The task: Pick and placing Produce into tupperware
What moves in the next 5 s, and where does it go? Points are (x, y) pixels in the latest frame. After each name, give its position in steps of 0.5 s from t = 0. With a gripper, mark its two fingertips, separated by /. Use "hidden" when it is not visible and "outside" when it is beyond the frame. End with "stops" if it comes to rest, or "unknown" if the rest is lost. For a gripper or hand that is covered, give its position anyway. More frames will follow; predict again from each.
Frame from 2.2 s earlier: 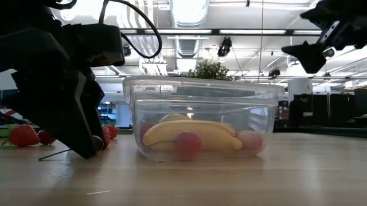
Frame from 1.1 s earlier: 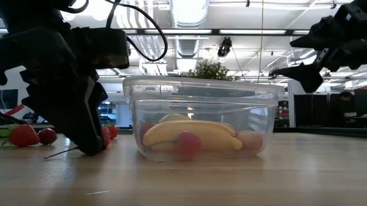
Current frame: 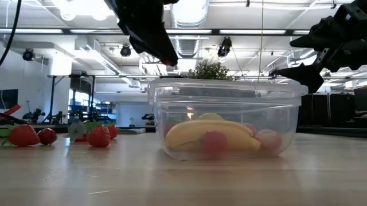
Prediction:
dark red cherry: (167, 58) (192, 73) hidden hidden hidden hidden hidden hidden hidden hidden hidden
red strawberry: (99, 136) (99, 136) (99, 136) (99, 136) (99, 136) (99, 135) (111, 106) (150, 80) (195, 118) stops
robot's left gripper: (175, 62)/(175, 60) (198, 72)/(200, 64) (135, 81)/(123, 70) (118, 102)/(91, 106) (117, 126)/(91, 133) (115, 136)/(96, 142) (111, 127)/(101, 129) (177, 45)/(173, 39) (189, 71)/(184, 60) (113, 86)/(118, 83) (109, 107)/(120, 106)

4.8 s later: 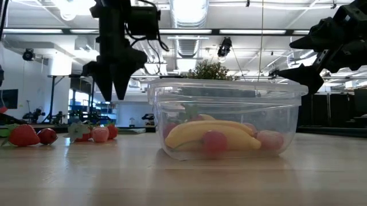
red strawberry: (110, 130) (110, 130) (110, 130) (110, 130) (107, 130) (131, 99) (176, 35) (234, 99) (256, 125) stops
robot's left gripper: (110, 99)/(121, 98) (113, 116)/(126, 114) (106, 122)/(120, 121) (103, 132)/(116, 130) (101, 135)/(111, 135) (123, 120)/(129, 119) (178, 49)/(178, 39) (220, 62)/(227, 40) (110, 84)/(102, 78) (107, 113)/(86, 116) (109, 123)/(86, 128)

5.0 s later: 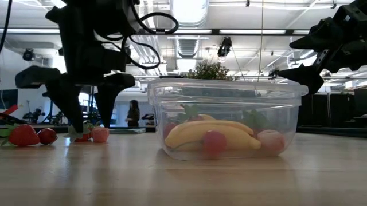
small pink apple: (100, 134) (100, 134) (102, 134) (105, 132) (132, 99) (179, 64) (212, 74) (235, 109) (244, 123) stops
robot's left gripper: (109, 123)/(86, 128) (117, 125)/(97, 131) (112, 131)/(96, 135) (110, 132)/(102, 134) (131, 106)/(127, 108) (196, 46)/(194, 45) (210, 60)/(207, 57) (207, 71)/(202, 61) (121, 102)/(115, 102) (108, 126)/(93, 129) (111, 128)/(97, 131)

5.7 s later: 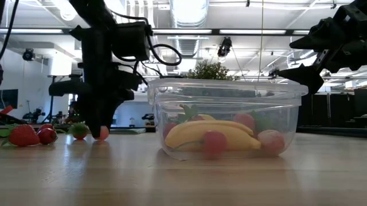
small pink apple: (100, 133) (144, 128) (188, 123) (232, 118) (228, 119) (223, 120) stops
red strawberry: (79, 131) (79, 131) (79, 131) (79, 131) (79, 131) (79, 131) (79, 131) (84, 130) (97, 131) (103, 132) (102, 132)
robot's left gripper: (107, 131)/(101, 132) (159, 54)/(157, 52) (209, 51)/(207, 48) (212, 68)/(212, 56) (107, 80)/(108, 78) (76, 113)/(82, 114) (79, 129)/(83, 133) (78, 134)/(80, 136) (94, 124)/(95, 125) (112, 113)/(114, 113) (109, 112)/(96, 114)

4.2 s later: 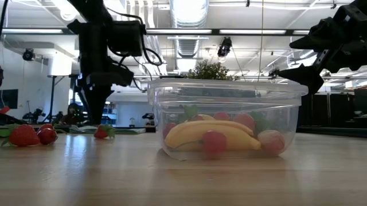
red strawberry: (104, 132) (102, 132) (102, 132) (102, 132) (102, 132) (102, 131) (109, 126) (144, 81) (159, 42) (174, 50) (192, 69)
robot's left gripper: (98, 120)/(99, 120) (114, 112)/(115, 113) (111, 110)/(97, 114) (113, 113)/(99, 118) (109, 127)/(93, 132) (107, 130)/(96, 135) (110, 127)/(104, 129) (148, 90)/(143, 89) (172, 46)/(163, 36) (178, 38)/(166, 24) (201, 56)/(195, 48)

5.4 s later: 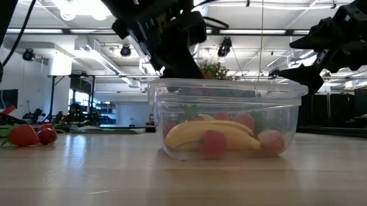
clear plastic container: (227, 118) (187, 119) (159, 120) (151, 112) (155, 108) (163, 120) (165, 120) (170, 120) (174, 120) stops
dark red cherry: hidden hidden hidden hidden hidden (197, 135) (198, 135) (206, 136) (214, 137) stops
red strawberry: (194, 120) (163, 121) (140, 123) (134, 124) hidden (144, 124) (146, 124) (150, 124) (153, 123) stops
red strawberry: (258, 126) (219, 126) (191, 126) (183, 126) hidden (188, 126) (190, 126) (197, 127) (204, 127) stops
small pink apple: (244, 123) (207, 124) (179, 124) (173, 118) (175, 114) (174, 121) (176, 121) (182, 121) (186, 122) stops
small pink apple: (221, 120) (190, 122) (167, 123) (161, 123) hidden (167, 121) (169, 121) (174, 121) (179, 121) stops
red strawberry: (205, 85) (177, 105) (155, 118) (148, 119) hidden (155, 118) (156, 118) (161, 118) (165, 118) stops
yellow banana bunch: (212, 136) (181, 133) (159, 132) (152, 124) (153, 119) (153, 131) (154, 131) (158, 132) (162, 133) stops
bright red cherry: (214, 142) (185, 139) (163, 137) (157, 122) (158, 115) (157, 137) (158, 137) (164, 137) (171, 138) stops
small pink apple: (270, 141) (229, 138) (198, 135) (191, 123) (191, 117) (187, 136) (189, 136) (195, 136) (201, 137) stops
robot's left gripper: (202, 91)/(201, 82) (187, 101)/(187, 88) (141, 67)/(144, 55) (109, 81)/(123, 77) (126, 107)/(140, 109) (132, 98)/(145, 98) (132, 105)/(148, 104) (142, 114)/(157, 111) (91, 95)/(90, 97) (55, 102)/(51, 99) (56, 119)/(50, 117)

